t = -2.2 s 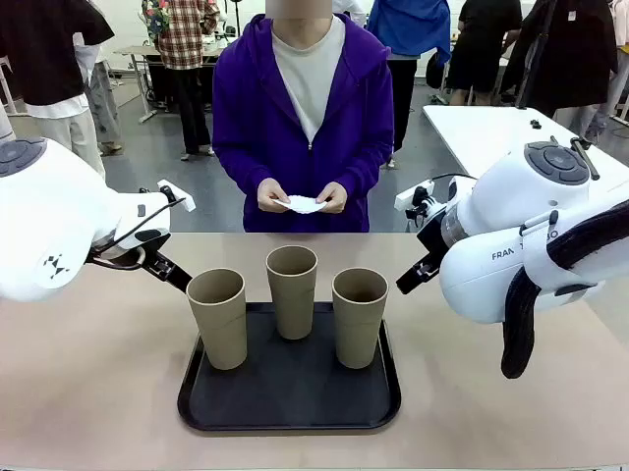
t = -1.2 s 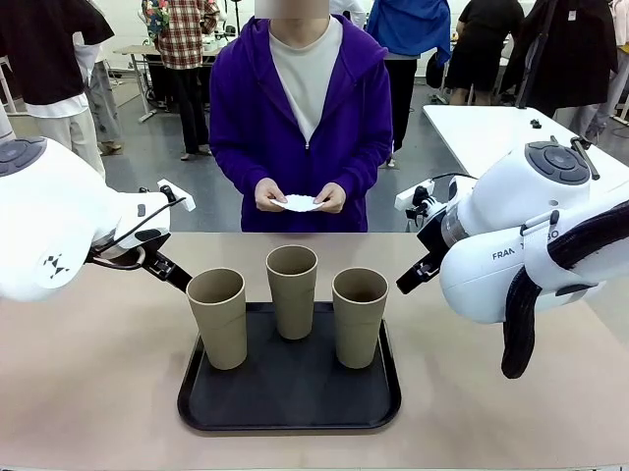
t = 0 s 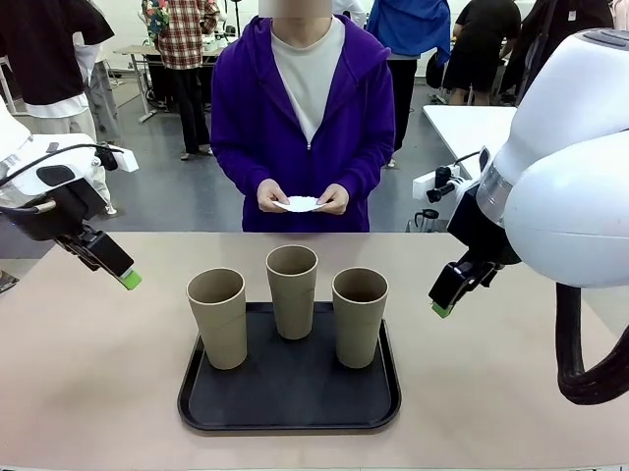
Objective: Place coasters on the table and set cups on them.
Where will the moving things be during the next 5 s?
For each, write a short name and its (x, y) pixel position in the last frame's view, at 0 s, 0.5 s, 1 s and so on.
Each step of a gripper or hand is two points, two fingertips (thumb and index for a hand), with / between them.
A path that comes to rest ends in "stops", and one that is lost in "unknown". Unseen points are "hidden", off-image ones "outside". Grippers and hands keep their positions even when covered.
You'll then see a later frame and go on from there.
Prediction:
white scalloped coaster: (302, 205) (302, 204) (302, 204) (302, 203) (305, 202) (328, 210) (409, 245) (475, 274) stops
white scalloped coaster: (299, 204) (298, 203) (298, 203) (298, 202) (296, 202) (294, 203) (294, 199) (293, 195) (284, 198) (275, 201) (275, 205)
white scalloped coaster: (301, 204) (301, 203) (301, 203) (301, 202) (299, 202) (297, 203) (297, 198) (296, 194) (288, 197) (279, 200) (279, 204)
hand on the left: (288, 203)/(289, 209) (287, 202)/(289, 208) (286, 202)/(290, 207) (286, 200)/(290, 207) (285, 200)/(290, 207) (284, 200)/(289, 207) (283, 196)/(291, 203) (282, 194)/(292, 201) (275, 197)/(284, 204) (266, 200)/(274, 207) (266, 205)/(274, 212)
hand on the right: (318, 203)/(314, 209) (318, 202)/(314, 209) (317, 202)/(314, 208) (316, 201)/(312, 208) (321, 199)/(313, 207) (343, 202)/(337, 211) (413, 232)/(418, 236) (463, 245)/(475, 245) (379, 219)/(383, 222) (281, 199)/(277, 207) (281, 203)/(277, 211)
robot's left gripper: (135, 285)/(104, 266) (143, 266)/(118, 262) (56, 218)/(84, 254) (35, 247)/(55, 293) (31, 242)/(47, 287) stops
robot's right gripper: (479, 283)/(439, 310) (478, 270)/(437, 277) (531, 254)/(528, 216) (547, 306)/(563, 262) (557, 323)/(571, 283) (555, 324)/(567, 284) (555, 324)/(568, 284) (555, 324)/(568, 284) (555, 324)/(568, 284) (555, 324)/(568, 284) (537, 269)/(533, 251)

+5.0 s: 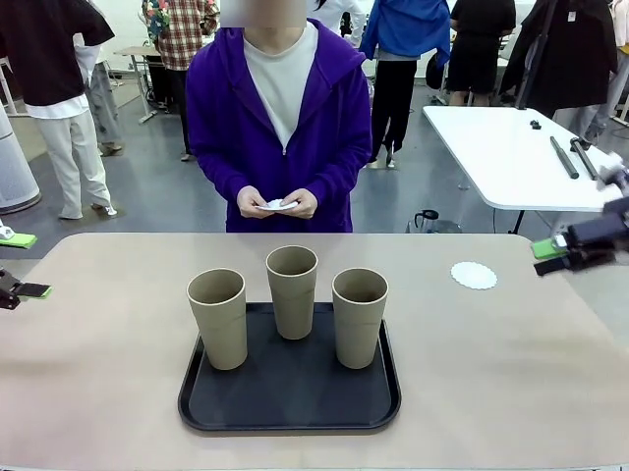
white scalloped coaster: (275, 205) (283, 204) (292, 204) (296, 204) stops
white scalloped coaster: (279, 204) (287, 204) (295, 203) (300, 203) stops
hand on the left: (266, 205)/(274, 212) (274, 205)/(281, 211) (283, 203)/(290, 209) (287, 203)/(293, 210) stops
hand on the right: (281, 203)/(277, 211) (291, 202)/(285, 210) (301, 201)/(293, 209) (306, 202)/(299, 209) stops
robot's right gripper: (537, 269)/(533, 251) (506, 245)/(505, 263) (471, 281)/(476, 314) (467, 282)/(474, 315) (462, 258)/(478, 292) (451, 251)/(468, 282) (427, 286)/(440, 316) (412, 302)/(421, 330) (410, 301)/(420, 329) (394, 298)/(401, 328) (378, 308)/(386, 338)

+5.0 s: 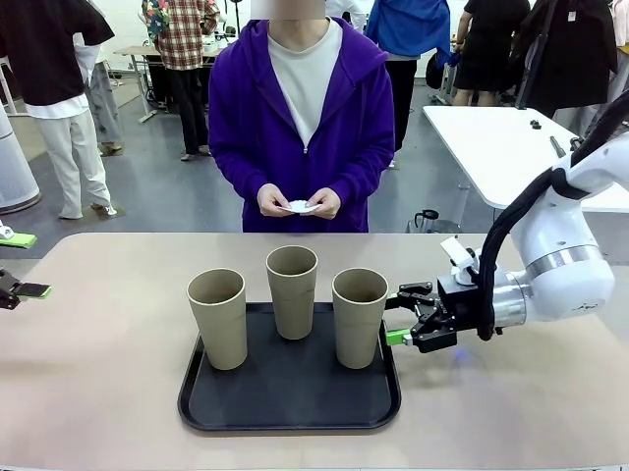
tall beige cup: (359, 317) (359, 317) (358, 317) (358, 312) (364, 291) (380, 236) (381, 217) (410, 192) (469, 170) (512, 158) (514, 160)
robot's right gripper: (378, 308)/(386, 338) (363, 315)/(371, 346) (353, 318)/(362, 349) (344, 326)/(347, 338) (352, 302)/(357, 327) (370, 232)/(372, 253) (371, 224)/(373, 245) (401, 204)/(401, 221) (497, 173)/(491, 183) (507, 172)/(497, 181) (507, 173)/(497, 182)

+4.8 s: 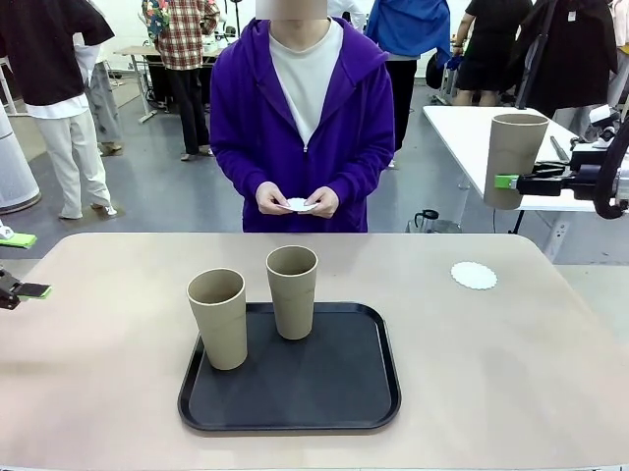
tall beige cup: (513, 160) (513, 164) (508, 182) (500, 213) (488, 224) (486, 230) (484, 234) (483, 238) stops
robot's right gripper: (507, 173)/(497, 181) (508, 173)/(498, 181) (503, 196)/(497, 205) (492, 222)/(487, 234) (481, 232)/(477, 245) (478, 237)/(474, 250) (475, 243)/(472, 255) (475, 245)/(472, 258) stops

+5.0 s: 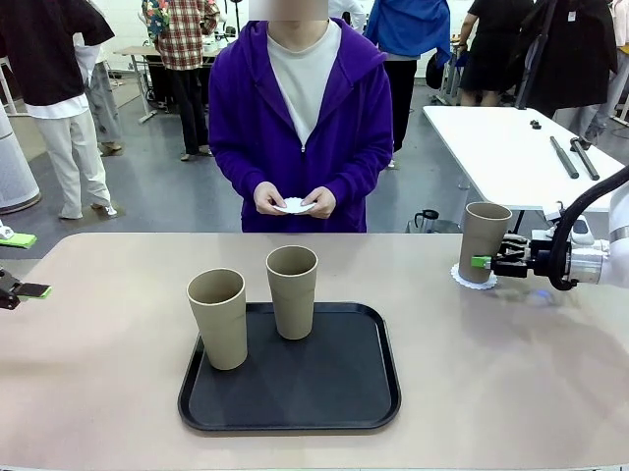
robot's right gripper: (475, 248)/(472, 260) (475, 248)/(472, 261) (474, 247)/(471, 261) (476, 246)/(473, 262) (477, 249)/(475, 266) (485, 255)/(484, 272) (513, 261)/(510, 278) (573, 256)/(556, 268) (552, 228)/(524, 231) (566, 216)/(524, 220) (561, 215)/(520, 218)

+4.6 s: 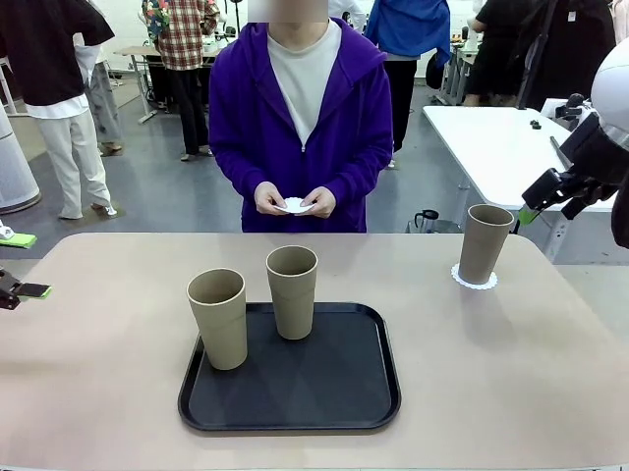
white scalloped coaster: (293, 205) (294, 205) (294, 206) (295, 206) (296, 206) (296, 206) (289, 205) (258, 197) (123, 245) (104, 275) (110, 282)
white scalloped coaster: (296, 205) (297, 205) (297, 206) (298, 206) (299, 206) (300, 206) (298, 204) (296, 200) (294, 188) (295, 190) (291, 194)
hand on the left: (286, 206)/(289, 212) (286, 206)/(289, 212) (287, 206)/(290, 212) (287, 206)/(290, 212) (288, 207)/(291, 213) (288, 207)/(292, 213) (280, 204)/(284, 210) (245, 193)/(255, 202) (116, 236)/(100, 235) (97, 268)/(84, 261) (145, 258)/(133, 255)
hand on the right: (302, 203)/(296, 213) (302, 204)/(297, 214) (303, 204)/(297, 214) (303, 204)/(298, 215) (305, 205)/(299, 215) (306, 204)/(300, 214) (309, 203)/(298, 213) (305, 199)/(293, 206) (306, 186)/(290, 194) (306, 188)/(291, 196) (302, 191)/(287, 199)
robot's right gripper: (565, 215)/(523, 219) (561, 215)/(520, 218) (560, 215)/(520, 218) (566, 235)/(537, 222) (622, 255)/outside (606, 314)/outside (590, 311)/(611, 270) (588, 307)/(604, 265) stops

